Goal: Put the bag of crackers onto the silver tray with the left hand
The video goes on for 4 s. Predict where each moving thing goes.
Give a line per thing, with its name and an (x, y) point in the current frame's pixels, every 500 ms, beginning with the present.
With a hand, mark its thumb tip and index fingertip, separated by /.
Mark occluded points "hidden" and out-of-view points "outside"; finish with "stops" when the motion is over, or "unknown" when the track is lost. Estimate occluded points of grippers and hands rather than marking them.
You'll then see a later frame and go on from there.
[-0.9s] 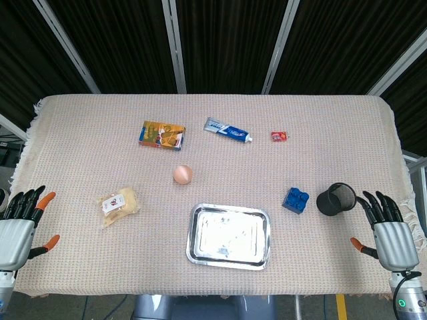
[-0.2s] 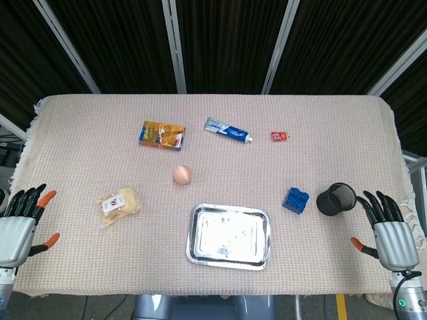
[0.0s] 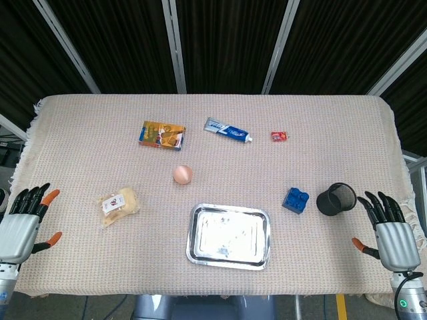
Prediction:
clear bag of crackers: (119, 206) (119, 206) (119, 206) (127, 205) (143, 203) (175, 209) (214, 224) (232, 237) (234, 239)
left robot hand: (61, 233)/(59, 191) (76, 231)/(83, 188) (101, 222)/(112, 181) (121, 222)/(130, 185) (136, 216)/(143, 187) (165, 223)/(177, 194) (203, 237)/(219, 210) (215, 244)/(233, 204) (176, 225)/(186, 182)

